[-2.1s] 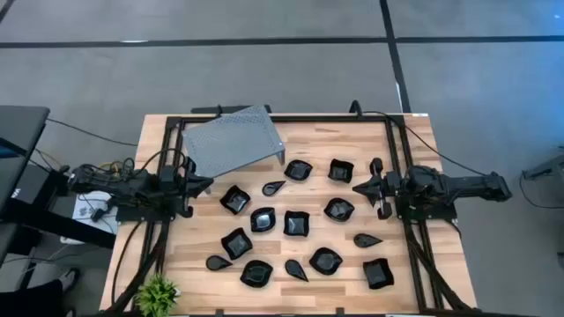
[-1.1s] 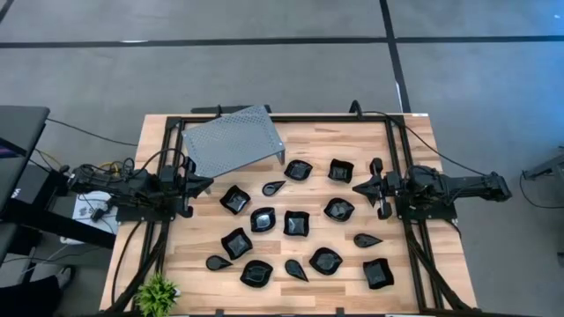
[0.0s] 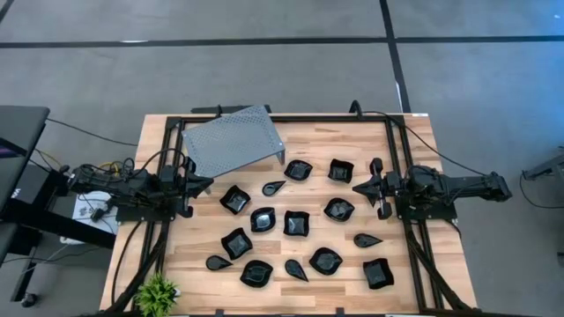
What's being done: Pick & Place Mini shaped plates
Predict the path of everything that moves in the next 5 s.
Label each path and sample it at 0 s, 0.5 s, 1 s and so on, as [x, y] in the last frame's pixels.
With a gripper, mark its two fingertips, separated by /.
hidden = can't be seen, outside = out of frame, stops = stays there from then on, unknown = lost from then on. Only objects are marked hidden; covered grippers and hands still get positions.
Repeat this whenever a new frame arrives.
robot's left gripper: [214, 181]/[214, 181] [214, 181]/[214, 181] [214, 181]/[214, 181] [214, 181]/[214, 181] [214, 181]/[214, 181] [214, 181]/[214, 181] [214, 181]/[214, 181] [213, 180]/[213, 181] [223, 193]/[223, 194] [230, 169]/[231, 173] [266, 186]/[267, 191]
robot's right gripper: [352, 189]/[352, 188] [352, 189]/[352, 188] [352, 189]/[352, 188] [352, 189]/[352, 188] [352, 189]/[352, 188] [352, 189]/[352, 188] [352, 189]/[352, 188] [351, 186]/[351, 185] [352, 183]/[352, 182] [352, 186]/[352, 185] [356, 176]/[356, 175]

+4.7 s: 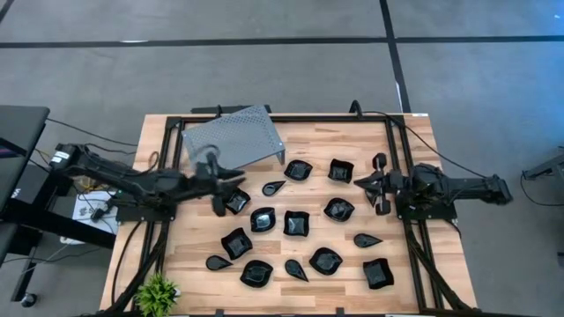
black teardrop dish: [273, 188] [273, 188] [273, 188] [273, 188] [273, 186] [262, 187] [242, 178] [212, 159] [201, 151] stops
robot's left gripper: [248, 174]/[249, 179] [272, 191]/[274, 195] [276, 188]/[278, 194] [273, 192]/[275, 199] [273, 192]/[273, 193] [280, 209]/[280, 209] [228, 177]/[228, 177] [208, 165]/[208, 166] [204, 155]/[204, 156] [205, 150]/[209, 151] [250, 192]/[252, 196]
robot's right gripper: [353, 181]/[353, 181] [355, 183]/[355, 182] [341, 182]/[341, 174] [334, 182]/[334, 174] [334, 182]/[334, 174] [334, 182]/[334, 174] [334, 182]/[334, 174] [334, 182]/[334, 175] [334, 182]/[334, 174] [334, 178]/[335, 171] [334, 173]/[335, 166]

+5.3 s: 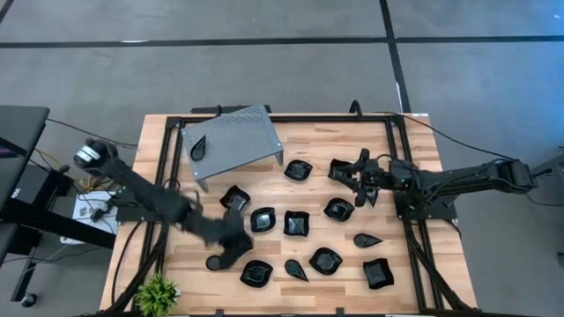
black teardrop dish: [218, 262] [218, 262] [218, 262] [218, 262] [221, 266] [227, 279] [216, 222] [205, 164] [197, 145] hidden hidden
robot's left gripper: [253, 244]/[253, 249] [225, 277]/[225, 283] [219, 273]/[219, 279] [216, 267]/[216, 272] [217, 269]/[218, 272] [231, 288]/[231, 288] [251, 216]/[251, 216] [220, 152]/[220, 152] [201, 152]/[201, 152] [201, 152]/[201, 152] [203, 154]/[205, 154]

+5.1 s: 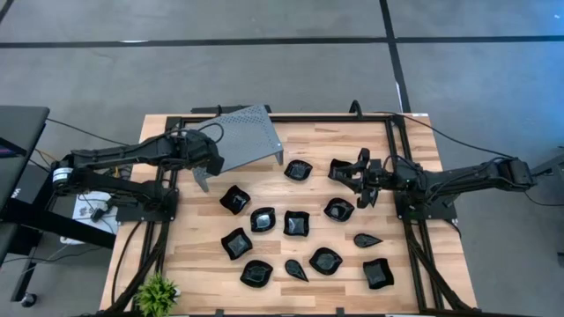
black teardrop dish: [371, 194] [371, 194] [371, 194] [371, 194] hidden hidden [370, 194] [343, 198] [316, 203] [301, 205] [298, 207]
robot's left gripper: [203, 153]/[205, 154] [226, 153]/[230, 156] [273, 197]/[274, 202] [275, 196]/[277, 201] [275, 196]/[277, 201] [275, 198]/[277, 203] [275, 198]/[276, 203] [275, 198]/[277, 203] [287, 206]/[287, 213] [295, 206]/[295, 216] [295, 209]/[295, 215]
robot's right gripper: [335, 176]/[336, 168] [335, 176]/[336, 168] [321, 201]/[321, 193] [356, 195]/[361, 189] [364, 197]/[370, 193] [367, 198]/[373, 194] [370, 196]/[371, 196] [354, 194]/[354, 194] [310, 210]/[310, 210] [304, 212]/[304, 212] [302, 213]/[302, 212]

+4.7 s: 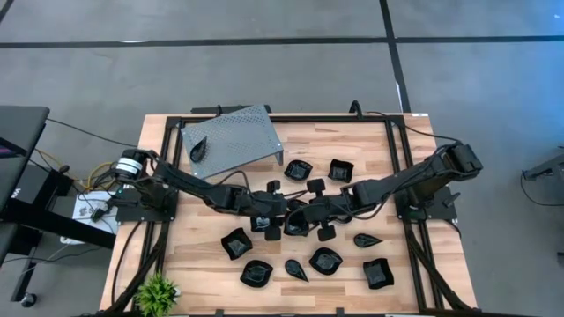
black teardrop dish: [299, 206] [298, 207] [297, 207] [297, 207] [293, 201] [235, 157] [203, 146] [198, 147] stops
robot's left gripper: [295, 208]/[295, 217] [295, 210]/[295, 214] [295, 212]/[295, 214] [294, 218]/[294, 218] [292, 207]/[292, 207] [236, 163]/[236, 164] [200, 151]/[201, 151] [201, 150]/[202, 151] [201, 150]/[202, 150] [200, 148]/[204, 150] [235, 156]/[239, 159]
robot's right gripper: [303, 212]/[302, 212] [302, 213]/[302, 212] [300, 211]/[300, 211] [300, 214]/[299, 208] [323, 185]/[322, 177] [336, 176]/[337, 169] stops

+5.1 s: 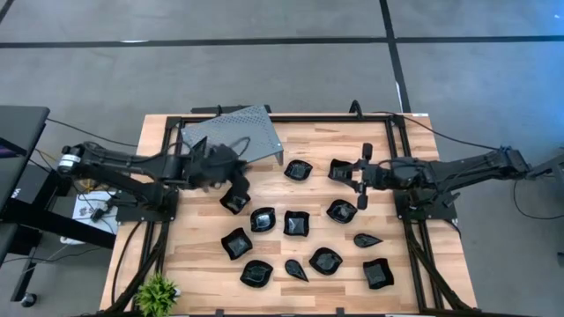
black teardrop dish: [296, 269] [296, 269] [296, 269] [296, 269] [296, 269] [296, 269] [289, 255] [250, 214] [213, 161] [200, 148] [198, 148]
robot's left gripper: [250, 165]/[253, 169] [268, 214]/[269, 220] [292, 254]/[290, 260] [295, 270]/[291, 280] [292, 270]/[289, 278] [291, 272]/[290, 275] [289, 266]/[289, 266] [248, 223]/[248, 223] [216, 164]/[216, 164] [197, 154]/[197, 154] [201, 154]/[201, 154]
robot's right gripper: [334, 177]/[335, 169] [320, 200]/[319, 192] [314, 209]/[312, 202] [313, 209]/[312, 202] [314, 212]/[312, 205] stops

